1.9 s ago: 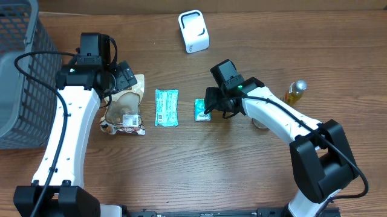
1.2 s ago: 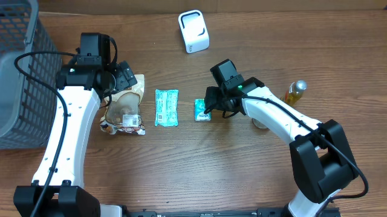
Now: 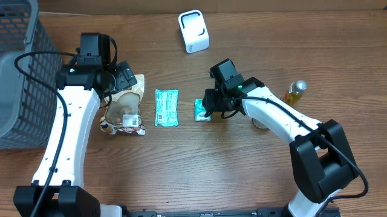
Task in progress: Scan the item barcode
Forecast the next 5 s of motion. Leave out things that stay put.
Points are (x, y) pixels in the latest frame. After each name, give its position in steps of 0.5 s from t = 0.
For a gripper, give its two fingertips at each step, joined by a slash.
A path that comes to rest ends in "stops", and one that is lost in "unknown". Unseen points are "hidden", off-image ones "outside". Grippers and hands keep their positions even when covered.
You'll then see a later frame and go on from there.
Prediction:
small teal tissue pack: (203, 110) (203, 110) (203, 110) (202, 108) (201, 104) (200, 100) (207, 104) (212, 110) (210, 106) (213, 91) (212, 80)
robot's right gripper: (205, 104)/(214, 104) (206, 106)/(214, 106) (206, 106)/(214, 105) (206, 107)/(212, 107) (206, 112)/(206, 112) (204, 98)/(204, 98) (211, 101)/(211, 101) (218, 110)/(218, 110) (217, 107)/(217, 107) (219, 91)/(219, 91) (208, 99)/(208, 99)

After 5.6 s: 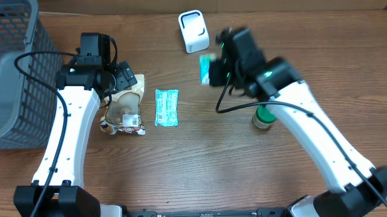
small teal tissue pack: (209, 69) (209, 37) (204, 16) hidden hidden hidden hidden hidden hidden (238, 99) (242, 110)
robot's right gripper: (215, 66)/(215, 66) (226, 29)/(226, 29) (211, 23)/(211, 23) (203, 9)/(203, 9) (201, 14)/(201, 14) (200, 20)/(200, 20) (199, 18)/(199, 18) (206, 19)/(206, 19) (230, 39)/(230, 39) (240, 98)/(240, 98) (241, 105)/(251, 104)

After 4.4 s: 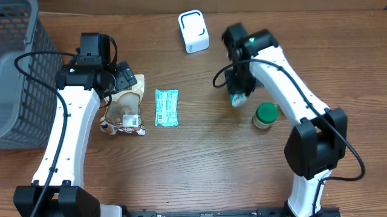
small teal tissue pack: (238, 97) (242, 110) stops
robot's left gripper: (98, 93)/(126, 78) (98, 93)/(126, 78) (98, 93)/(126, 78) (98, 93)/(126, 78) (98, 93)/(126, 78) (98, 93)/(126, 78) (98, 93)/(126, 78) (98, 93)/(126, 78) (98, 93)/(126, 78) (103, 93)/(131, 78) (139, 94)/(139, 94)
robot's right gripper: (240, 94)/(241, 93) (242, 105)/(249, 104) (223, 91)/(238, 91) (190, 71)/(215, 73) stops

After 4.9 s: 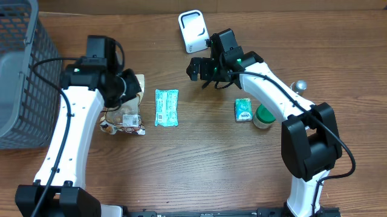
robot's left gripper: (134, 93)/(134, 93) (157, 99)/(157, 99) (160, 102)/(161, 102) (165, 102)/(165, 102) (165, 101)/(165, 101) (164, 99)/(164, 99) (170, 107)/(170, 107) (171, 102)/(171, 102) (165, 93)/(166, 93) (162, 79)/(162, 79) (169, 88)/(169, 88)
robot's right gripper: (190, 72)/(215, 73) (190, 71)/(215, 73) (190, 71)/(215, 73) (190, 71)/(215, 73) (190, 71)/(215, 72) (191, 74)/(216, 75) (191, 74)/(216, 75) (192, 75)/(217, 76) (197, 76)/(222, 77) stops

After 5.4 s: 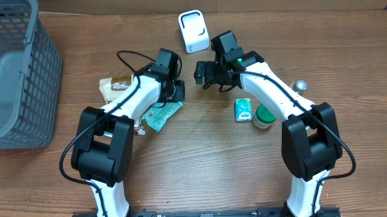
light teal wipes packet: (162, 112) (162, 112) (163, 113) (163, 114) (164, 115) (164, 116) stops
robot's left gripper: (175, 95)/(175, 95) (159, 77)/(159, 77) (158, 91)/(158, 91) (155, 98)/(155, 98) (160, 102)/(161, 102) (166, 104)/(166, 104) (174, 101)/(175, 101) (164, 96)/(165, 96) (152, 104)/(159, 104) (148, 112)/(153, 112) (151, 113)/(156, 113)
robot's right gripper: (197, 76)/(223, 77) (197, 75)/(223, 76) (197, 75)/(223, 77) (197, 75)/(223, 77) (197, 76)/(223, 77) (197, 76)/(223, 77) (198, 80)/(224, 81) (194, 76)/(219, 77) (189, 98)/(210, 100) (183, 107)/(199, 110) (176, 117)/(191, 120)

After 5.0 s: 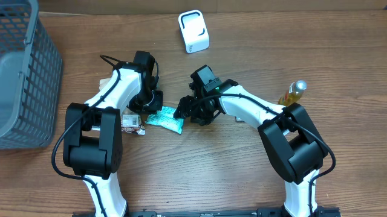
light teal wipes packet: (166, 119) (167, 119) (169, 118) (174, 114) (177, 103) (179, 86) (189, 30) hidden hidden hidden hidden
robot's left gripper: (151, 113)/(156, 113) (154, 114)/(158, 114) (156, 114)/(156, 114) (151, 86)/(151, 86) (99, 54)/(108, 50) (82, 61)/(111, 49) stops
robot's right gripper: (176, 117)/(191, 120) (173, 118)/(181, 121) (176, 118)/(180, 119) (184, 113)/(185, 113) (184, 86)/(184, 86) (186, 81)/(186, 81) (202, 29)/(202, 29) outside (208, 1)/(208, 1) (206, 13)/(206, 13) (205, 25)/(205, 25)

